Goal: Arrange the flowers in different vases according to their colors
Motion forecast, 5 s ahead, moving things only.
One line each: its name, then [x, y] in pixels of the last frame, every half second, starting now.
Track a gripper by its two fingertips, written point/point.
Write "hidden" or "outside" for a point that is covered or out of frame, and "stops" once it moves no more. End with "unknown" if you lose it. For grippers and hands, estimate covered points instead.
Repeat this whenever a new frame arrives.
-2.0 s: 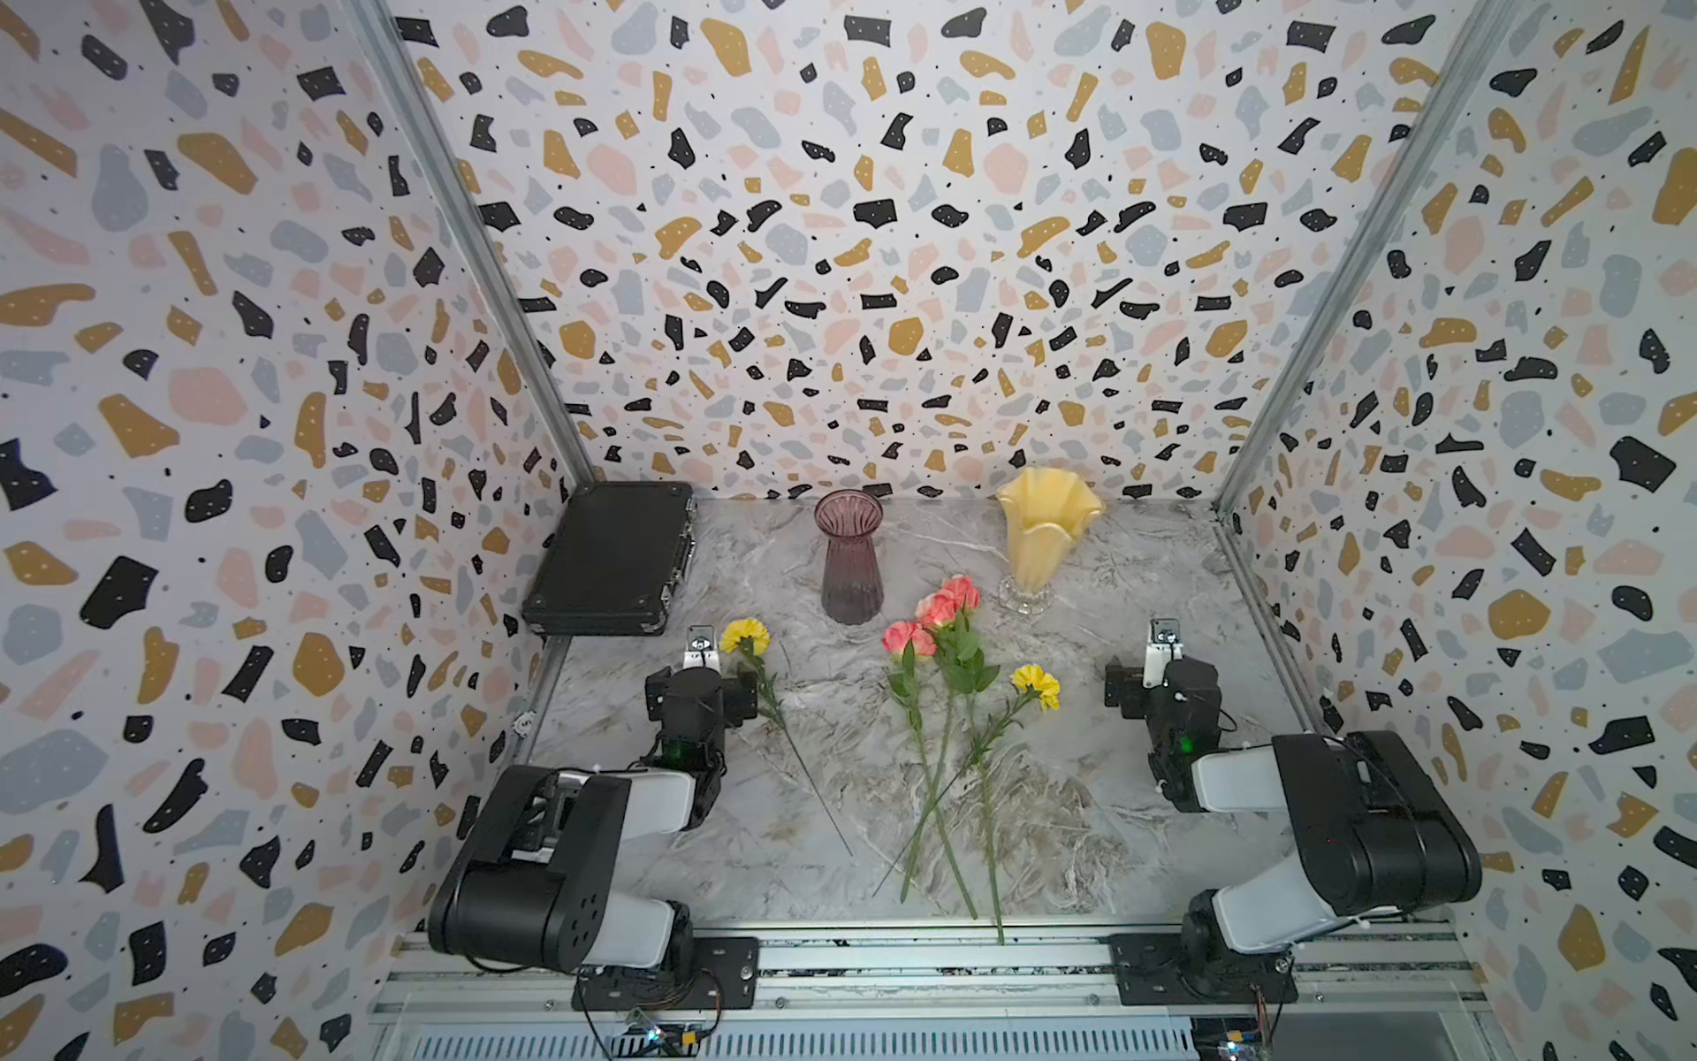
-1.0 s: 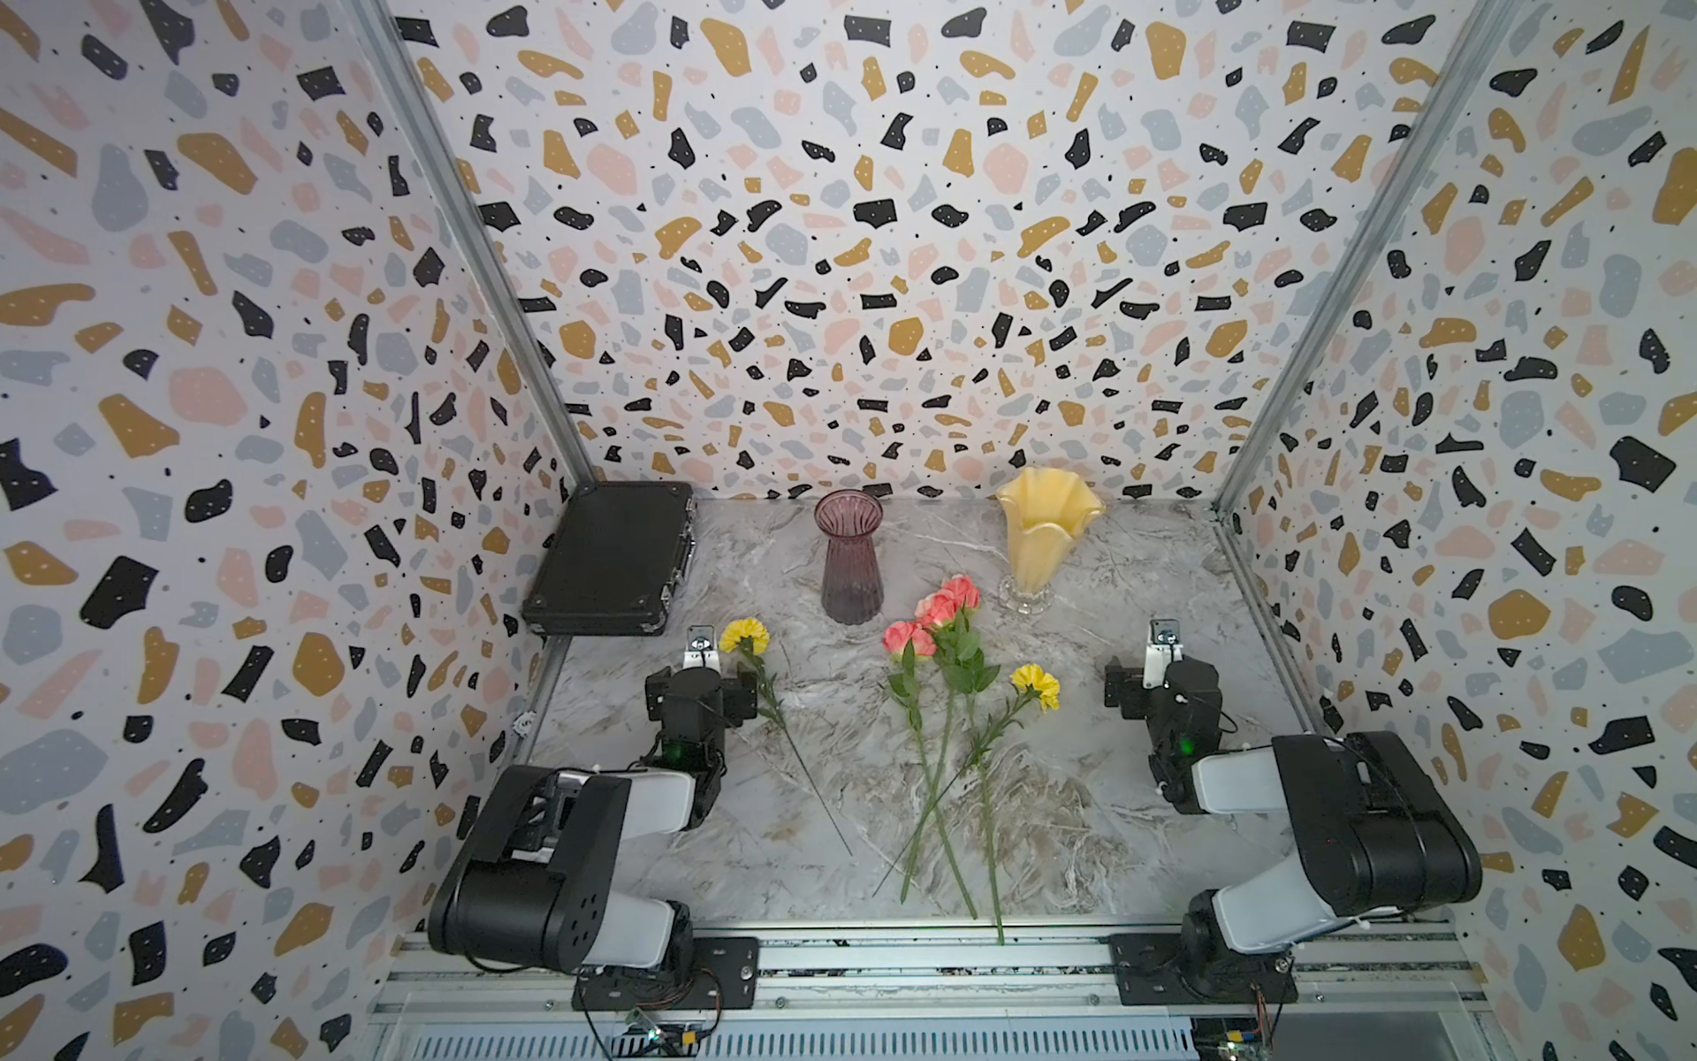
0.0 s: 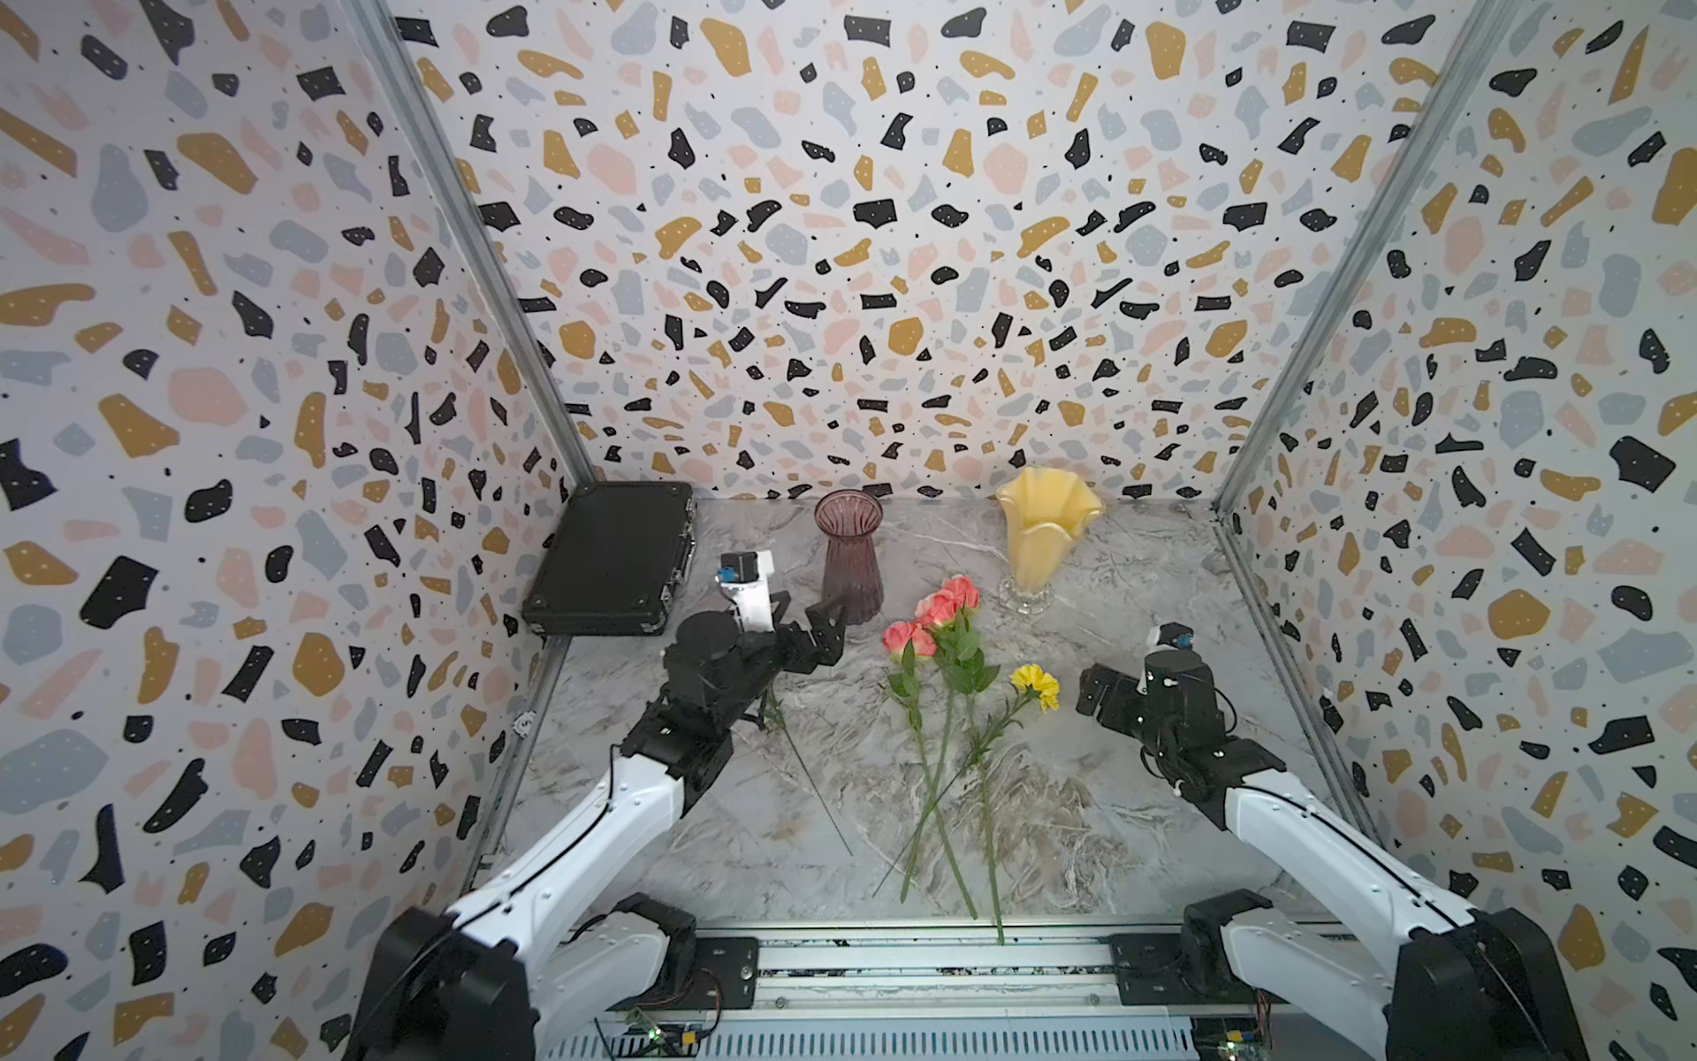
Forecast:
yellow carnation: [984, 748] [984, 748] [984, 748] [984, 748] [984, 748] [984, 730] [986, 685] [975, 565] [920, 385] [888, 345] [867, 377]
robot's left gripper: [791, 595]/[848, 601] [750, 660]/[807, 637] [700, 708]/[749, 660] [686, 730]/[725, 678] [691, 730]/[730, 679] [694, 729]/[734, 678] [736, 706]/[780, 668] [797, 673]/[854, 661] [710, 707]/[764, 671] stops
robot's right gripper: [1085, 676]/[1146, 699] [1101, 690]/[1165, 717] [998, 738]/[1052, 751] [956, 784]/[980, 792] [941, 779]/[964, 788] [947, 778]/[955, 782] [964, 741]/[966, 741] [1000, 652]/[1002, 651] [913, 440]/[915, 440] [869, 390]/[871, 390] [853, 425]/[855, 425]

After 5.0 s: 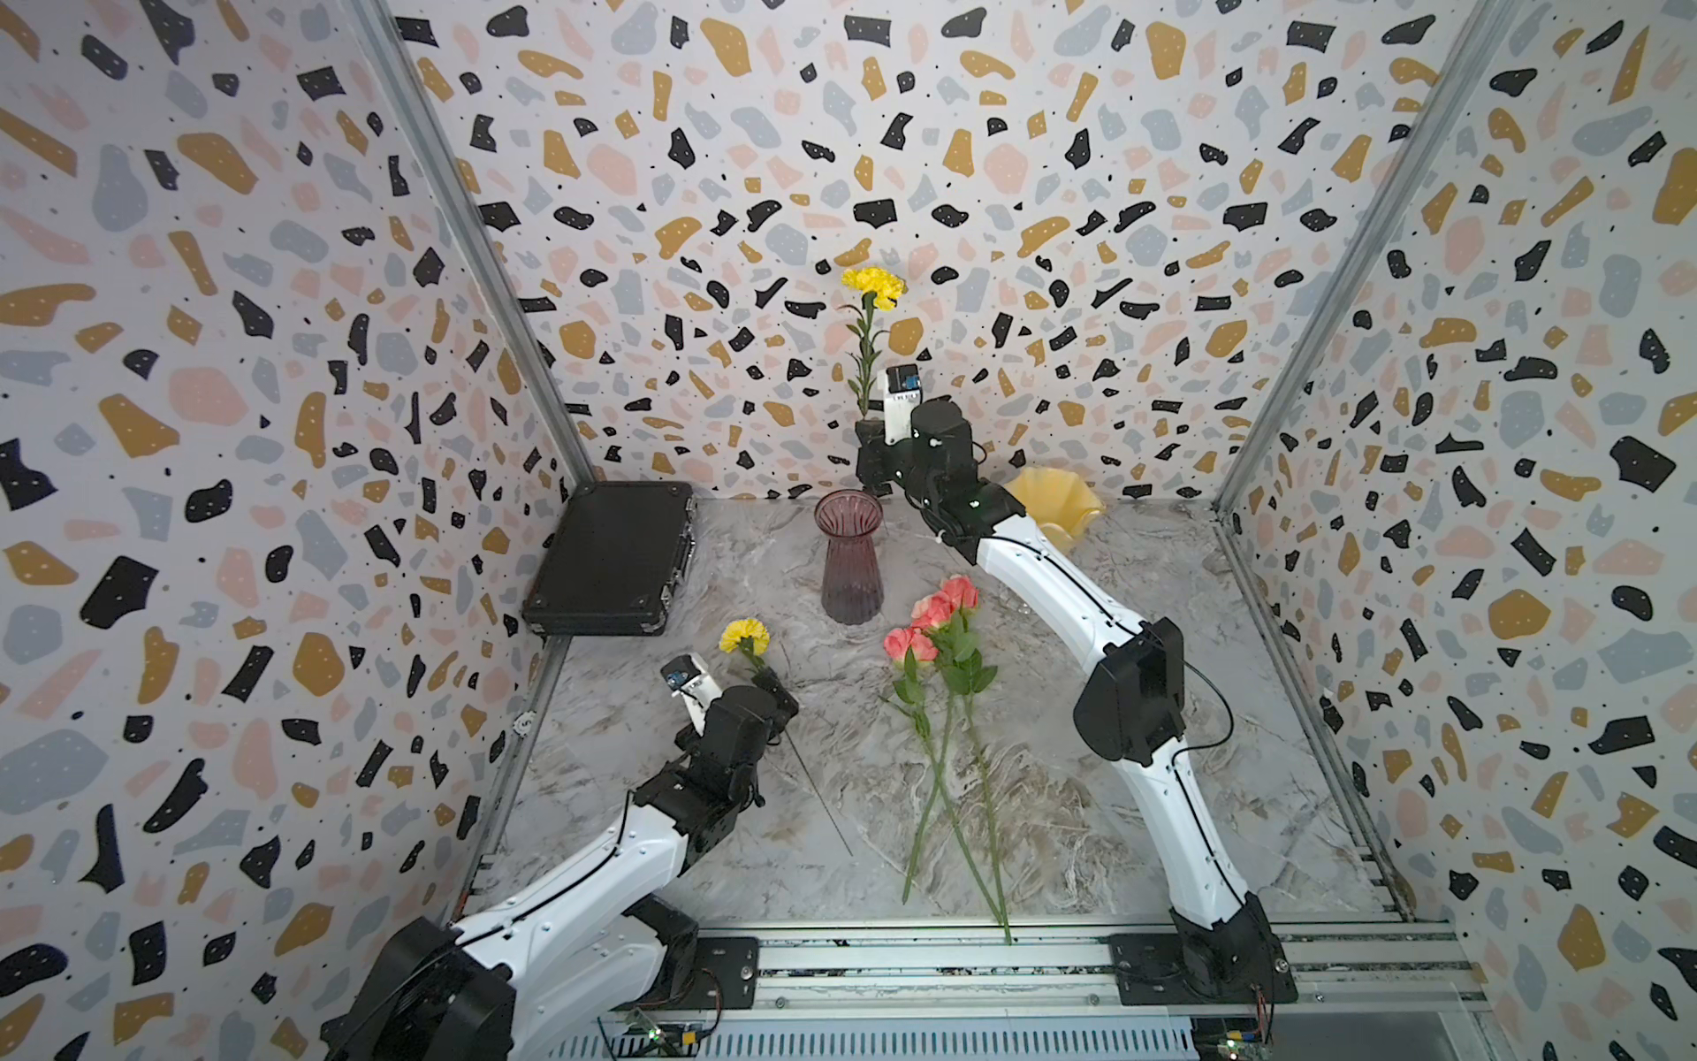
yellow carnation: [867, 377] [891, 297] [862, 348] [851, 456] [838, 472] stops
robot's left gripper: [717, 709]/[771, 671] [722, 707]/[775, 669] [722, 707]/[775, 669] [705, 713]/[757, 668] [679, 727]/[727, 676] [680, 739]/[718, 684] [665, 756]/[694, 696] [668, 759]/[697, 699] stops
robot's right gripper: [853, 425]/[855, 425] [867, 356]/[868, 356] [831, 398]/[833, 398] [823, 462]/[843, 456] [843, 501]/[881, 493] [850, 739]/[882, 717] [820, 770]/[846, 742] [798, 771]/[820, 747] [787, 756]/[803, 742] [798, 746]/[807, 738] [811, 741]/[813, 740]

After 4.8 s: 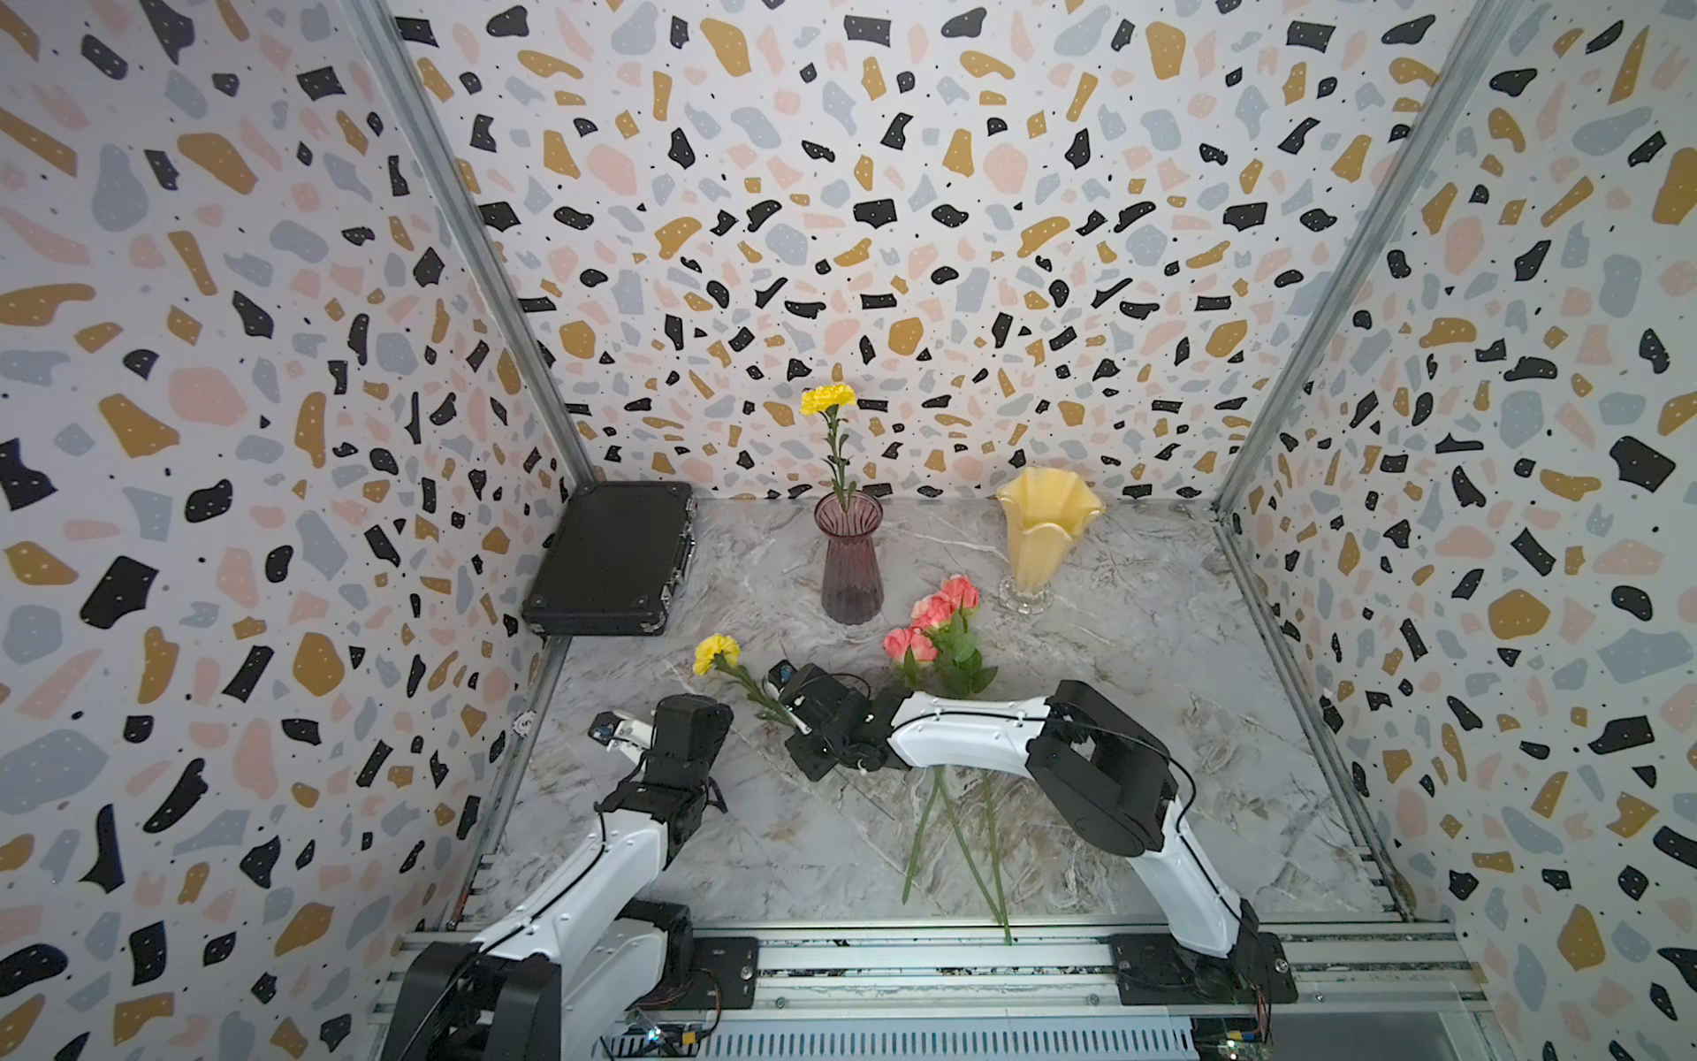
yellow carnation: [780, 714] [829, 704] [863, 687] [869, 627] [895, 473] [909, 332] [881, 356] [887, 357] [890, 355] [882, 376] [860, 458]
robot's left gripper: [672, 762]/[702, 702] [694, 736]/[728, 682] [773, 700]/[810, 660] [762, 671]/[812, 645] [773, 666]/[833, 658] stops
robot's right gripper: [806, 741]/[807, 740] [854, 742]/[855, 742] [875, 720]/[876, 719] [889, 687]/[890, 687] [892, 534]/[893, 534] [897, 382]/[898, 382] [867, 410]/[868, 410] [877, 408]/[878, 408] [878, 397]/[879, 397] [868, 422]/[869, 422] [850, 462]/[876, 460]

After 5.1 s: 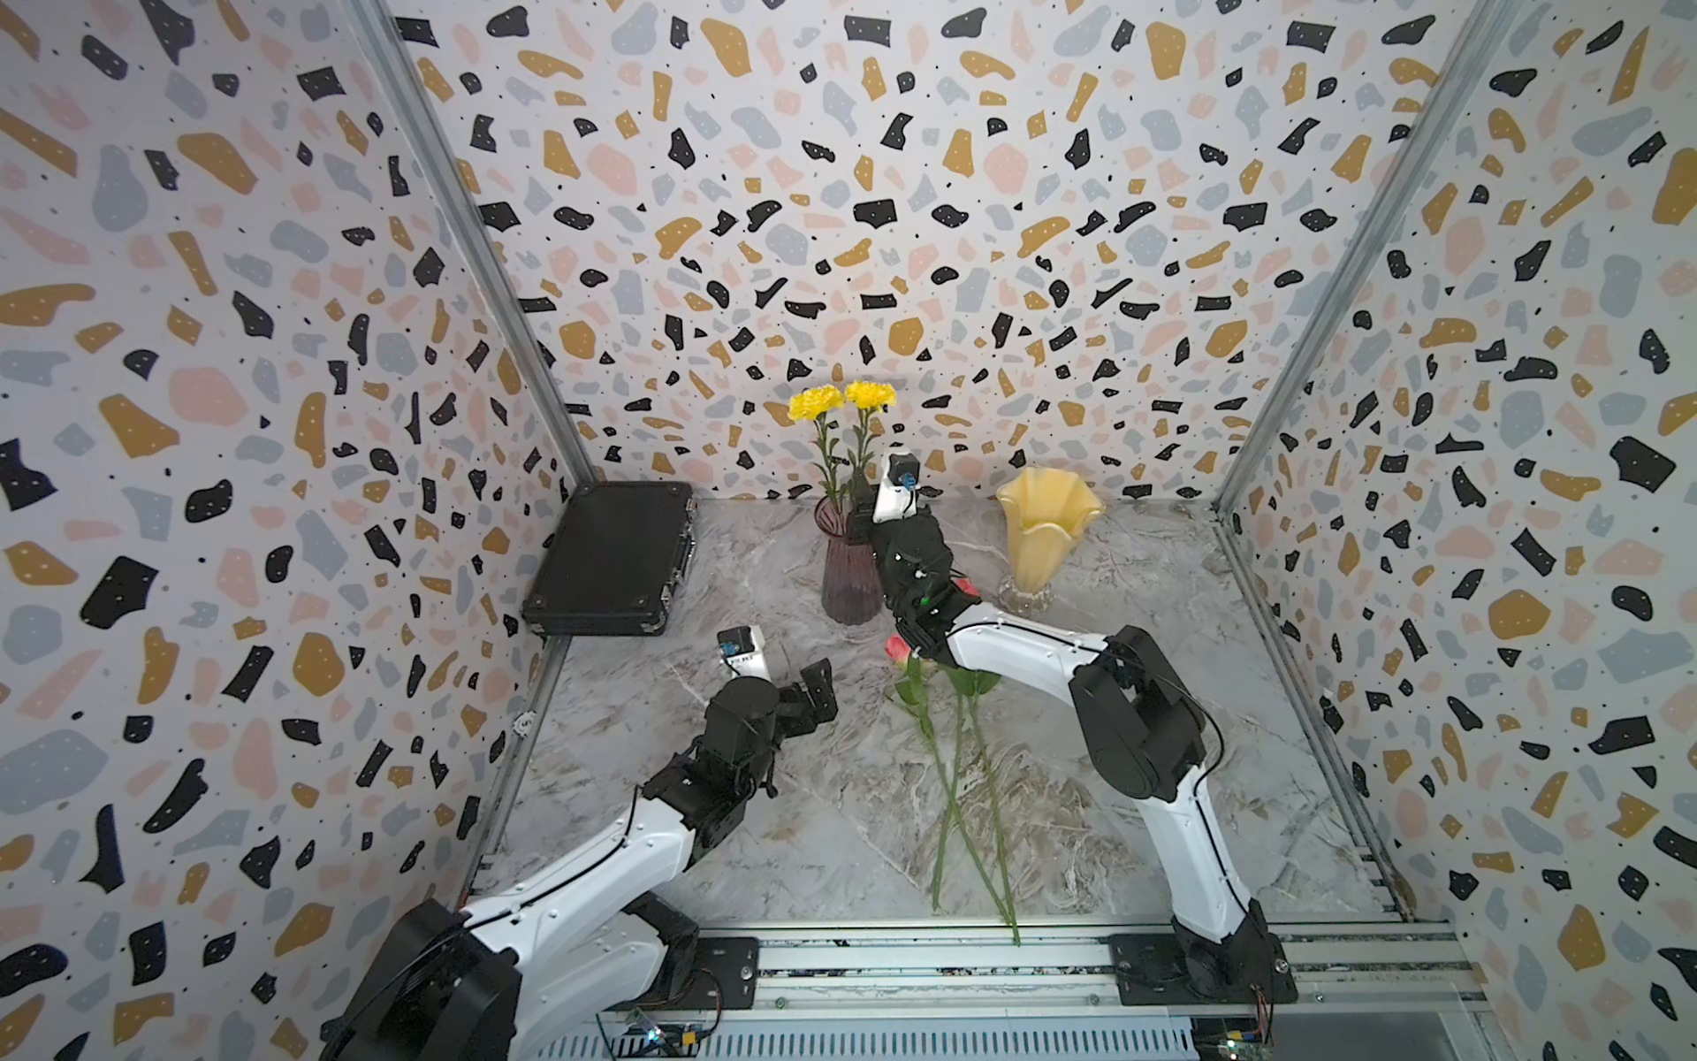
pink rose: [939, 751] [939, 751] [939, 751] [939, 751] [939, 751] [939, 751] [936, 748] [955, 718] [1026, 669] [1087, 657] [1098, 647]
robot's left gripper: [768, 676]/[828, 663] [740, 696]/[794, 662] [784, 684]/[838, 664] [790, 701]/[840, 672] [796, 703]/[847, 674] [791, 706]/[843, 677] [793, 706]/[844, 678] [793, 706]/[845, 678] [851, 716]/[910, 703] [875, 689]/[938, 693] [843, 677]/[910, 672]
robot's right gripper: [855, 468]/[881, 467] [902, 530]/[948, 520] [943, 748]/[973, 734] [927, 746]/[950, 735] [938, 764]/[955, 755] [937, 770]/[952, 762] [933, 775]/[943, 770] [945, 748]/[948, 746] [1019, 702]/[1022, 701] [1065, 691]/[1069, 691] [1072, 682]/[1077, 682]

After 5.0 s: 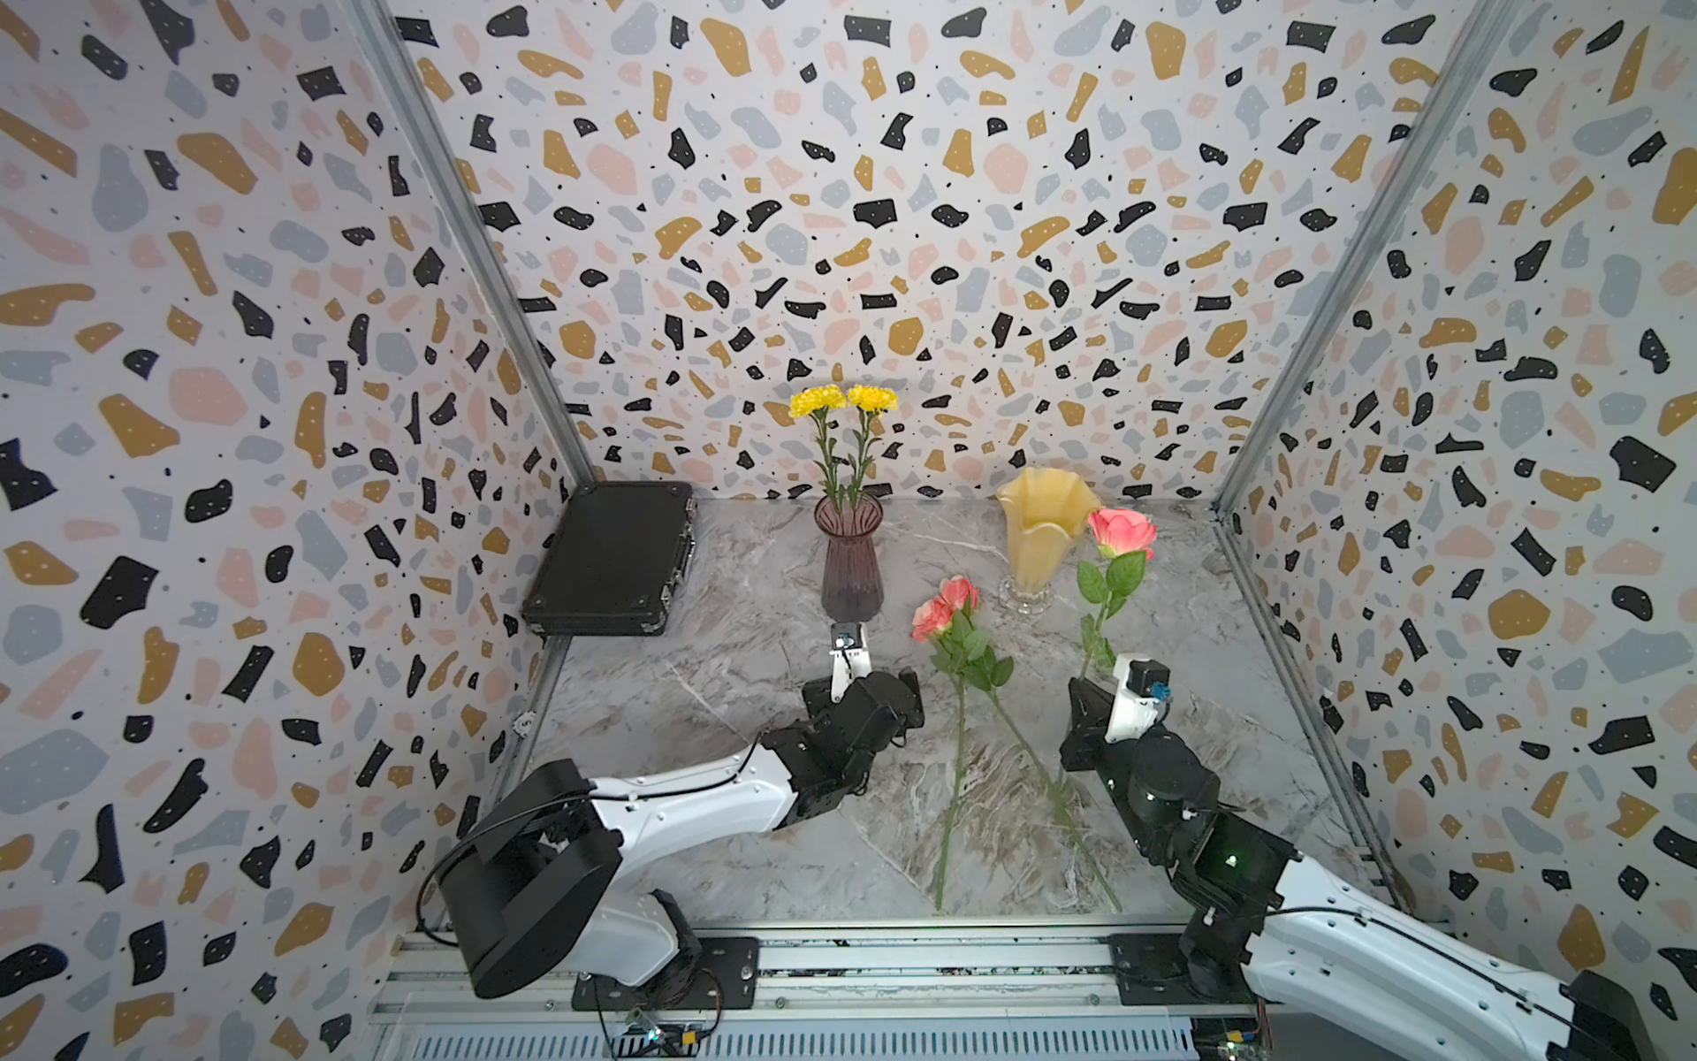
pink rose: [1098, 647] [1058, 517] [1119, 279] [1053, 367] [1035, 430] stops
robot's left gripper: [843, 677]/[910, 672] [840, 682]/[906, 674] [845, 680]/[910, 672] [850, 684]/[916, 678] [869, 690]/[933, 689] [823, 680]/[889, 666] [798, 685]/[862, 664] [826, 680]/[892, 673] [893, 690]/[954, 702] stops
robot's right gripper: [1072, 682]/[1077, 682] [1040, 553]/[1045, 553] [1087, 338]/[1092, 338] [1034, 423]/[1038, 424] [1012, 433]/[1042, 434] [1019, 509]/[1051, 510] [1020, 725]/[1053, 718] [995, 694]/[1032, 688] [992, 713]/[1021, 707] [1002, 718]/[1021, 715] [995, 723]/[1013, 719]

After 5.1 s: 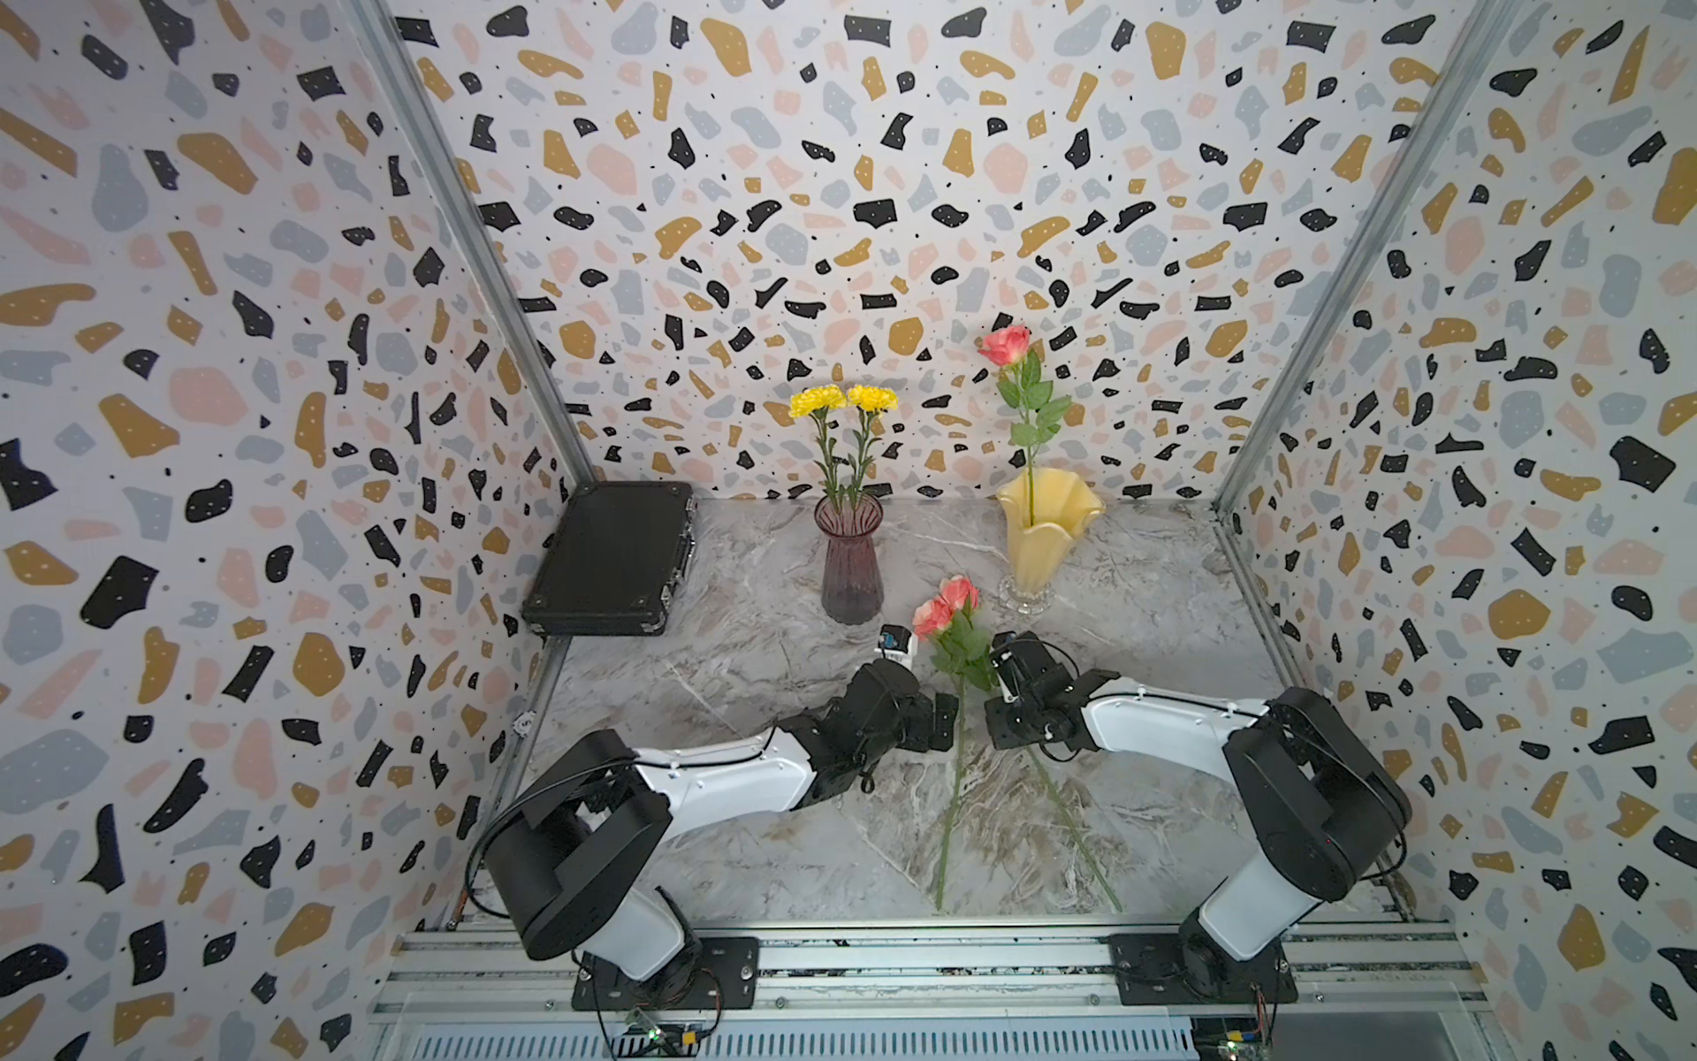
pink rose: [1008, 721] [1008, 721] [1007, 721] [1002, 721] [997, 715] [1004, 691] [1043, 670] [1074, 657] [1082, 633] [1126, 522] [1177, 393]
robot's left gripper: [896, 692]/[956, 703] [896, 692]/[956, 703] [896, 695]/[957, 706] [897, 696]/[957, 707] [897, 696]/[958, 707] [897, 696]/[957, 706] [897, 696]/[958, 706] [922, 701]/[980, 713] [902, 687]/[963, 703] [810, 671]/[879, 665] [819, 688]/[884, 683]
robot's right gripper: [995, 724]/[1012, 721] [995, 727]/[1013, 724] [998, 727]/[1008, 724] [1000, 726]/[1003, 725] [991, 721]/[994, 720] [997, 705]/[1000, 704] [1040, 689]/[1043, 689] [1067, 685]/[1070, 685] [1070, 679]/[1074, 679] [1098, 576]/[1101, 576] [1174, 383]/[1178, 385]

